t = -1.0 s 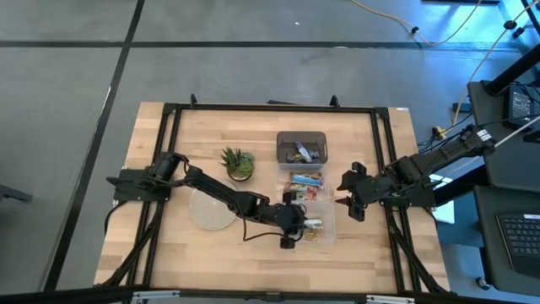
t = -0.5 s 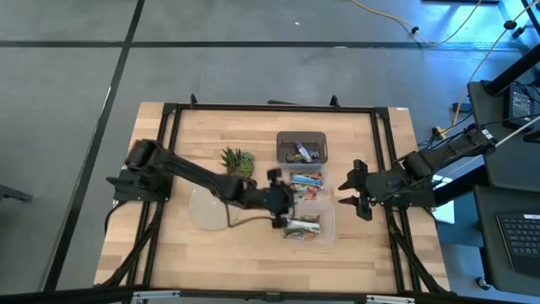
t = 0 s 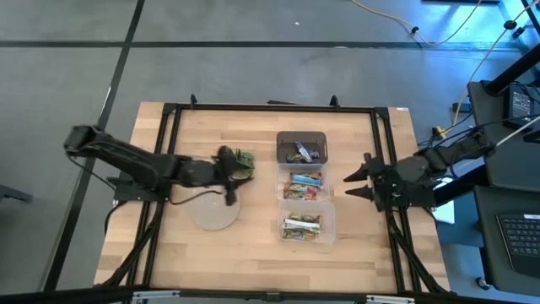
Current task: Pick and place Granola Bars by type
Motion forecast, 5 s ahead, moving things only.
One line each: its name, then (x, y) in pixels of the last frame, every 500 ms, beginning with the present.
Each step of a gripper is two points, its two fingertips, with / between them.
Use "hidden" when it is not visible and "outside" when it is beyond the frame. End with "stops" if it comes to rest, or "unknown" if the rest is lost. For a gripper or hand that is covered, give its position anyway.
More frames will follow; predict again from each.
robot's left gripper: (253, 169)/(255, 178) (221, 159)/(224, 167) (207, 153)/(210, 161) (207, 156)/(209, 164) (205, 149)/(209, 156) stops
robot's right gripper: (345, 192)/(343, 181) (351, 177)/(350, 166) (352, 172)/(352, 161) (343, 180)/(342, 169) stops

